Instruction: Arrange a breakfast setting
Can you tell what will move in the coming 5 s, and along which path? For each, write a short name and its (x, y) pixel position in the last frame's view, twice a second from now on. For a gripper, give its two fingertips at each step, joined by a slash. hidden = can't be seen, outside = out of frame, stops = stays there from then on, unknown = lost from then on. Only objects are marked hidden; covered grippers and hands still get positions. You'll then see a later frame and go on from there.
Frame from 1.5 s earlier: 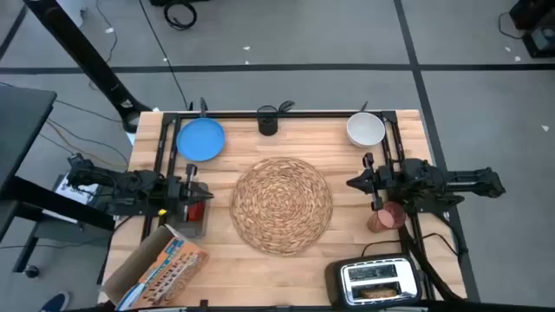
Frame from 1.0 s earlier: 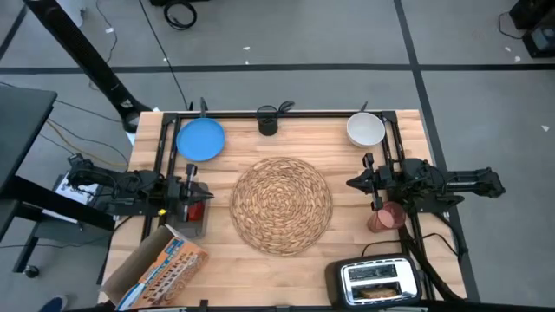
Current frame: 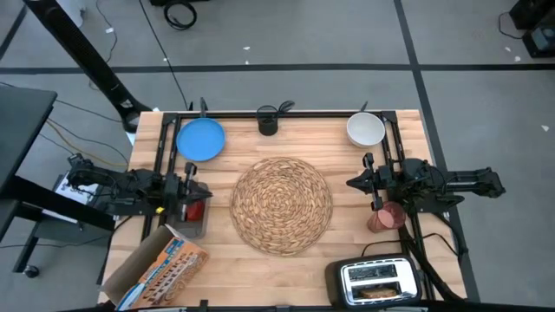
blue plate: (200, 140) (200, 140) (200, 140) (200, 140) (200, 140) (200, 140) (218, 151) (248, 169) (263, 214) (265, 223) (264, 228)
robot's left gripper: (213, 194)/(212, 196) (208, 165)/(208, 166) (221, 149)/(221, 149) (228, 145)/(230, 146) (216, 149)/(224, 152) (212, 153)/(219, 157) (216, 153)/(217, 153) (248, 190)/(248, 191) (258, 237)/(258, 238) (256, 247)/(256, 248) (254, 247)/(254, 248)
robot's right gripper: (346, 182)/(346, 182) (346, 182)/(346, 182) (345, 170)/(345, 169) (348, 168)/(349, 167) (363, 146)/(362, 146) (357, 149)/(357, 149) (357, 149)/(357, 149) (356, 154)/(356, 154) (356, 158)/(356, 158) (348, 163)/(348, 163) (345, 162)/(345, 162)

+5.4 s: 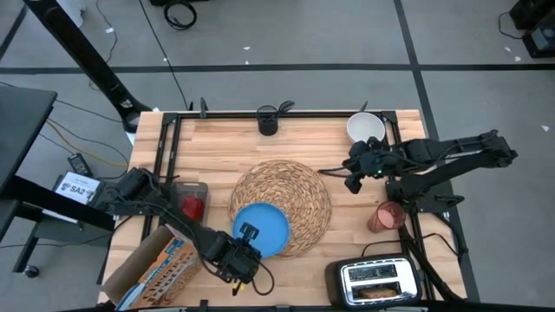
white bowl: (366, 130) (366, 130) (366, 130) (366, 130) (365, 131) (368, 128) (350, 140) (309, 171) (302, 188) (290, 190) (282, 188)
robot's left gripper: (248, 251)/(247, 252) (243, 244)/(238, 253) (262, 200)/(264, 209) (256, 194)/(258, 204) (239, 174)/(241, 184) (235, 169)/(237, 179) (219, 153)/(222, 162) (217, 170)/(218, 181) (217, 176)/(217, 187) (219, 173)/(219, 185) (225, 141)/(227, 154)
robot's right gripper: (342, 164)/(343, 162) (347, 154)/(352, 150) (352, 140)/(359, 135) (356, 144)/(361, 137) (361, 152)/(364, 145) (363, 150)/(364, 149) (356, 154)/(356, 154) (313, 197)/(313, 197) (310, 213)/(310, 213) (295, 204)/(295, 204) (293, 206)/(291, 203)

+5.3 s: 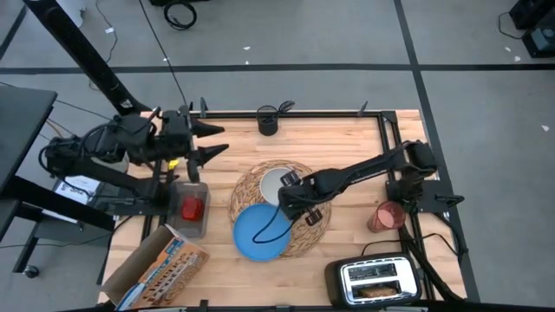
robot's left gripper: (225, 129)/(229, 145) (224, 136)/(227, 151) (224, 143)/(225, 157) (224, 152)/(225, 165) (224, 166)/(223, 180) stops
robot's right gripper: (294, 204)/(290, 198) (297, 205)/(292, 196) (300, 196)/(300, 196) (301, 205)/(299, 202) (322, 213)/(317, 202) (373, 272)/(368, 259) (381, 274)/(375, 261) (400, 283)/(391, 263) (391, 305)/(384, 287) (385, 299)/(383, 291) (389, 288)/(389, 287)

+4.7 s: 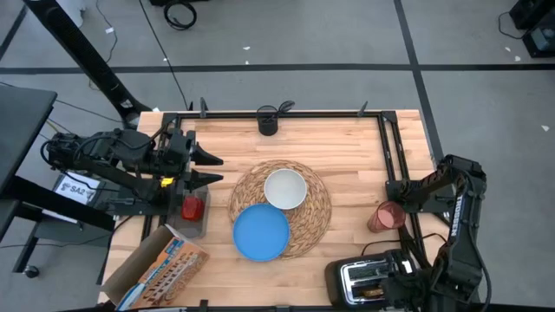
slice of toast: (378, 292) (382, 283) (331, 246) (284, 241) (261, 235) stops
robot's left gripper: (225, 163)/(223, 177) (225, 163)/(223, 177) (225, 161)/(223, 174) (223, 166)/(219, 180) (208, 164)/(206, 176) (208, 164)/(206, 177) (210, 163)/(208, 175) (209, 155)/(208, 171) (216, 151)/(220, 165) (227, 145)/(236, 156) (227, 149)/(236, 159)
robot's right gripper: (385, 293)/(385, 291) (389, 280)/(389, 279) (346, 244)/(346, 243) (280, 250)/(280, 249) (266, 233)/(266, 232) (262, 235)/(262, 234) (269, 243)/(265, 236) (277, 249)/(269, 233) (284, 235)/(280, 214) (313, 199)/(312, 182) (306, 191)/(307, 176)

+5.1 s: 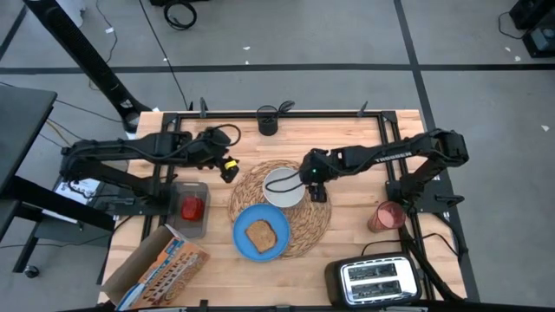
red apple: (193, 208) (193, 208) (193, 208) (191, 208) (189, 209) (188, 210) (188, 211) (188, 211) (187, 213) (186, 213) (196, 194)
robot's left gripper: (229, 152)/(239, 161) (232, 160)/(240, 169) (209, 166)/(220, 171) (181, 188)/(196, 192) (177, 200)/(196, 204) (180, 204)/(198, 209) (184, 197)/(201, 204) (187, 198)/(201, 203) (193, 200)/(198, 202) (194, 201)/(195, 202) (195, 191)/(196, 192)
robot's right gripper: (305, 188)/(305, 173) (307, 184)/(305, 169) (310, 167)/(312, 151) (308, 162)/(310, 146) (307, 165)/(310, 149) (307, 164)/(311, 149) (307, 166)/(310, 150) (307, 165)/(311, 151) (307, 165)/(310, 151) (308, 163)/(311, 150) (316, 150)/(319, 135)

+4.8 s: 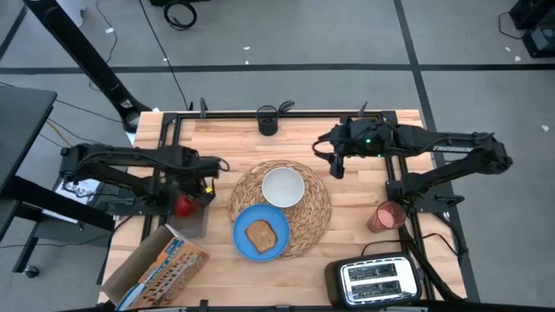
red apple: (185, 205) (212, 178) (249, 168) (253, 177) (252, 183) stops
robot's left gripper: (194, 197)/(195, 197) (216, 166)/(217, 167) (248, 150)/(249, 151) (254, 162)/(255, 162) (252, 173)/(253, 174) (250, 174)/(254, 176) (247, 173)/(255, 178) (247, 166)/(254, 172) (237, 151)/(241, 158) (220, 144)/(223, 152) (217, 146)/(219, 154)
robot's right gripper: (314, 153)/(317, 139) (316, 149)/(319, 134) (329, 154)/(330, 139) (340, 164)/(341, 150) (340, 164)/(340, 150) (338, 165)/(339, 150) (328, 166)/(330, 149) (300, 130)/(310, 128) (285, 108)/(294, 112) (284, 105)/(293, 110) (284, 102)/(288, 105)

